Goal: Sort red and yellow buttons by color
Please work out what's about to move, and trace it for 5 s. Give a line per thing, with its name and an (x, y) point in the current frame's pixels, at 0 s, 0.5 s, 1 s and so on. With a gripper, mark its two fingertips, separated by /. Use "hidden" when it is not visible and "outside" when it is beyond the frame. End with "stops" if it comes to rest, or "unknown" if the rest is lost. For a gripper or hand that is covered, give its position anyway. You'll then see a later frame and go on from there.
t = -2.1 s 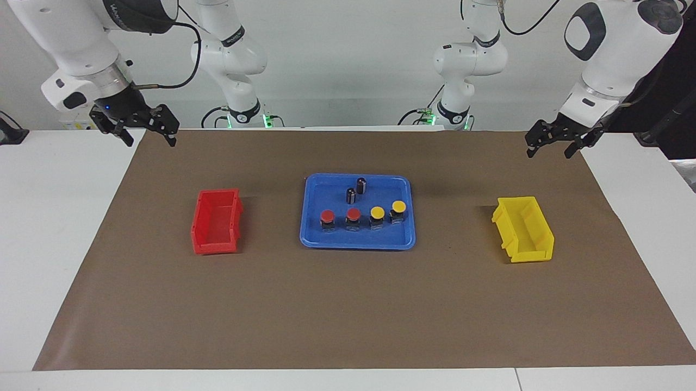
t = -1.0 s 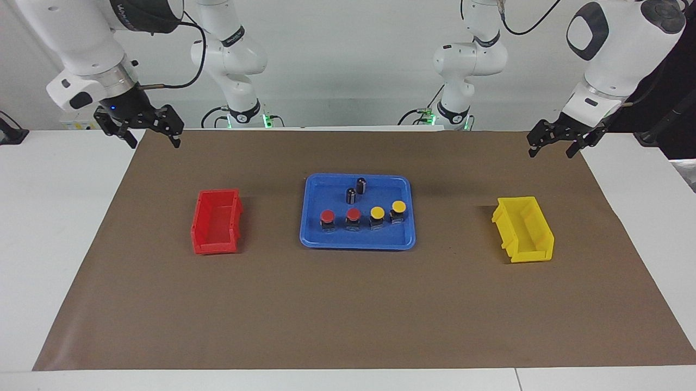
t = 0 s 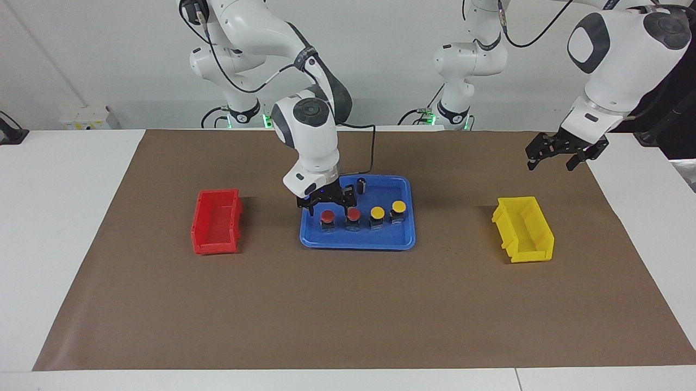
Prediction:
red push button: (327, 219) (327, 219) (327, 219) (312, 218) (255, 208) (212, 201) (217, 209) stops
yellow push button: (398, 211) (398, 211) (398, 211) (398, 211) (398, 211) (398, 211) (398, 211) (398, 211) (413, 205) (472, 202) (528, 213)
robot's left gripper: (532, 168)/(568, 168) (530, 165)/(567, 165) (530, 165)/(566, 166) (490, 182)/(525, 182) (394, 204)/(423, 202) (387, 209)/(413, 207) (386, 208)/(410, 207) (392, 210)/(405, 209) (393, 200)/(406, 199) (482, 199)/(496, 198) (534, 208)/(548, 206)
robot's right gripper: (313, 214)/(344, 214) (313, 217)/(339, 217) (315, 220)/(337, 220) (318, 221)/(331, 221) (225, 201)/(241, 201) (203, 202)/(217, 201) (209, 211)/(222, 210) (208, 210)/(226, 209) (193, 201)/(220, 198) (287, 198)/(316, 196) (339, 215)/(364, 215)

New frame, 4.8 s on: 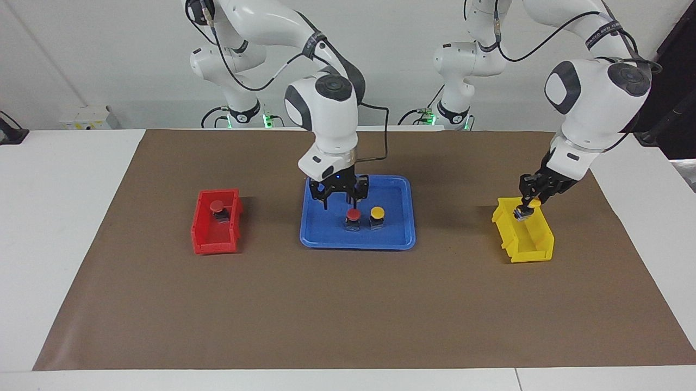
red push button: (353, 218) (353, 218) (352, 218) (333, 219) (273, 222) (222, 226) (214, 226) stops
yellow push button: (376, 217) (376, 217) (376, 217) (376, 217) (376, 217) (376, 217) (376, 217) (377, 218) (399, 215) (489, 210) (531, 225)
robot's left gripper: (526, 203)/(540, 202) (528, 214)/(541, 212) (516, 217)/(529, 215) (513, 216)/(533, 214) (528, 203)/(553, 201) (467, 186)/(501, 184) (369, 209)/(399, 205) (363, 217)/(388, 212) (379, 216)/(391, 213) (486, 208)/(501, 205) (538, 222)/(552, 221)
robot's right gripper: (326, 208)/(353, 208) (341, 218)/(365, 217) (340, 219)/(361, 219) (340, 217)/(353, 217) (254, 220)/(269, 220) (202, 226)/(217, 225) (202, 226)/(216, 224) (206, 225)/(219, 224) (199, 224)/(223, 222) (174, 203)/(212, 200) (144, 145)/(184, 145)

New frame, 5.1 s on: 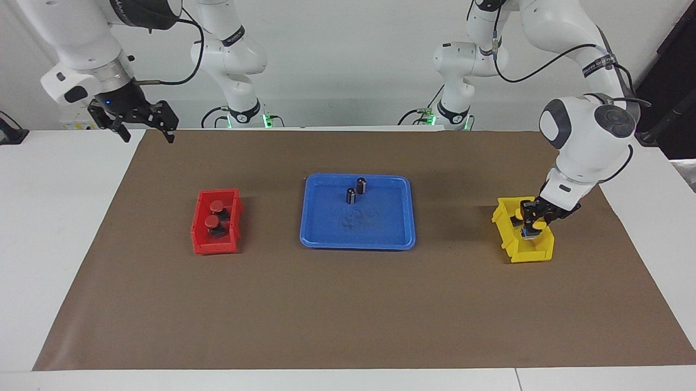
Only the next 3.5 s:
robot's left gripper: (529, 226)/(544, 225) (528, 229)/(541, 228) (522, 233)/(536, 232) (523, 237)/(536, 236) (522, 237)/(535, 236) (521, 237)/(536, 236) (521, 238)/(542, 237) (533, 214)/(568, 214)
robot's right gripper: (129, 139)/(170, 140) (117, 143)/(157, 146) (120, 144)/(160, 146) stops

